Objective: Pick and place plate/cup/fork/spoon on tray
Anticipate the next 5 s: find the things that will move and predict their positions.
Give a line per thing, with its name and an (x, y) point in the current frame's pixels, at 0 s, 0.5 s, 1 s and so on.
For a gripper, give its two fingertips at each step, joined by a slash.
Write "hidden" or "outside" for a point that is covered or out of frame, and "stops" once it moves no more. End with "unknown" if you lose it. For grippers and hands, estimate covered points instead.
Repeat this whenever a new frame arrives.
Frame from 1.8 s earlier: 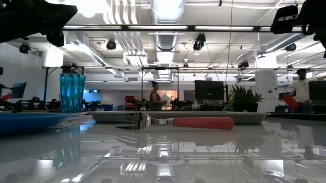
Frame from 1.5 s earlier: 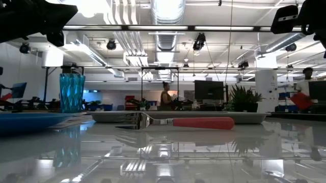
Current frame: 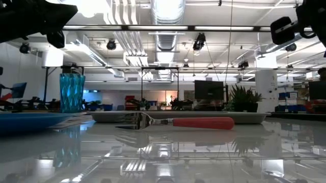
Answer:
robot's right gripper: outside (256, 23)/(256, 23) (232, 17)/(232, 17) outside (185, 2)/(185, 2) (141, 21)/(141, 21) (103, 42)/(103, 42) (80, 70)/(80, 70) (74, 93)/(74, 93) (68, 97)/(82, 102) (62, 97)/(80, 103)

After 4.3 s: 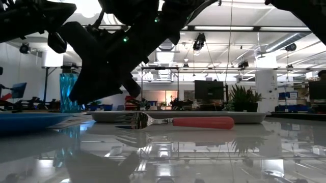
blue plate: (18, 123) (18, 123) (18, 123) (17, 123) (13, 122) (9, 120) (10, 108) (29, 96) (65, 72) (121, 84) (143, 94)
robot's right gripper: (71, 98)/(78, 100) (63, 96)/(81, 102) (62, 98)/(80, 103) (63, 106)/(82, 110) (49, 120)/(69, 125) (41, 110)/(55, 117) (46, 98)/(46, 98) (70, 68)/(70, 68) (121, 48)/(121, 48) (155, 61)/(155, 61) (162, 77)/(162, 77)

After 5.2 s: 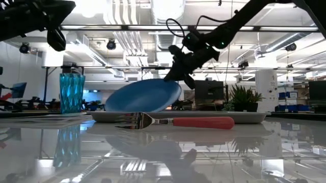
blue plate: (143, 97) (149, 103) (150, 107) (150, 110) stops
robot's left gripper: (75, 5)/(75, 5) (73, 1)/(73, 1) outside outside outside outside (110, 33)/(110, 33) (87, 57)/(87, 57) (84, 68)/(84, 68) (76, 66)/(83, 68) (76, 71)/(83, 74)
robot's right gripper: (163, 80)/(163, 80) (170, 92)/(170, 92) (172, 95)/(175, 97) (166, 65)/(168, 69) (178, 18)/(177, 24) (220, 13)/(214, 20) outside outside outside/(248, 1) stops

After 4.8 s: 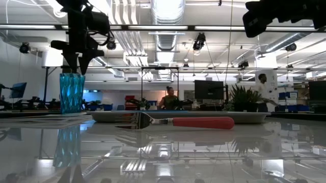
translucent turquoise cup: (72, 94) (71, 94) (73, 89) (103, 69) (150, 54) (183, 64) (192, 88) (190, 90) (188, 91) (187, 92) (178, 100)
robot's left gripper: (77, 70)/(84, 72) (77, 73)/(81, 75) (80, 74)/(80, 74) (106, 51)/(106, 51) (156, 23)/(156, 23) (184, 40)/(184, 40) (194, 67)/(194, 67) (191, 70)/(191, 70) (191, 70)/(192, 70) (191, 66)/(194, 66) (190, 66)/(193, 65)
robot's right gripper: outside/(248, 2) outside/(248, 3) outside/(248, 3) outside outside outside outside outside outside outside outside

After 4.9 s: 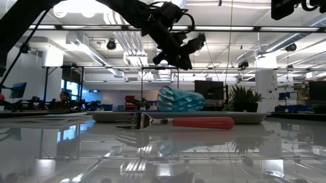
translucent turquoise cup: (180, 100) (171, 101) (171, 101) (170, 101) (170, 101) (170, 101) (176, 65) (186, 55) (195, 64) (197, 83) (195, 88)
robot's left gripper: (188, 67)/(191, 66) (175, 49)/(177, 48) (153, 67)/(155, 65) (156, 87)/(162, 86) (160, 95)/(168, 92) (168, 91)/(169, 90) (170, 52)/(170, 52) (179, 31)/(179, 31) (190, 44)/(190, 44) (197, 65)/(197, 65) (193, 73)/(193, 73)
robot's right gripper: outside (258, 22)/(253, 30) (243, 29)/(240, 36) (242, 28)/(239, 35) (242, 28)/(239, 35) (243, 29)/(239, 35) (245, 29)/(241, 36) (253, 14)/(248, 21) (254, 14)/(249, 21) (253, 16)/(248, 23) (242, 30)/(241, 35)

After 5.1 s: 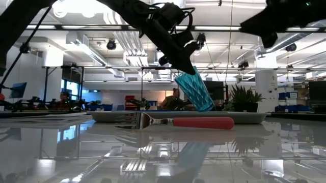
translucent turquoise cup: (195, 89) (195, 90) (195, 90) (195, 90) (195, 91) (195, 92) (200, 92) (211, 91) (211, 91) (211, 91) (207, 92)
robot's left gripper: (194, 72)/(194, 72) (194, 72)/(194, 72) (195, 72)/(195, 72) (195, 72)/(195, 72) (195, 72)/(195, 72) (196, 69)/(198, 69) (200, 66)/(202, 65) (198, 51)/(200, 50) outside outside (114, 1)/outside
robot's right gripper: (237, 31)/(237, 33) (209, 27)/(209, 27) (192, 52)/(192, 52) (189, 66)/(189, 66) (192, 67)/(192, 67) (194, 68)/(194, 68) (199, 68)/(199, 68) (207, 55)/(207, 55) (217, 22)/(217, 22) (226, 87)/(226, 87) (217, 100)/(217, 100)

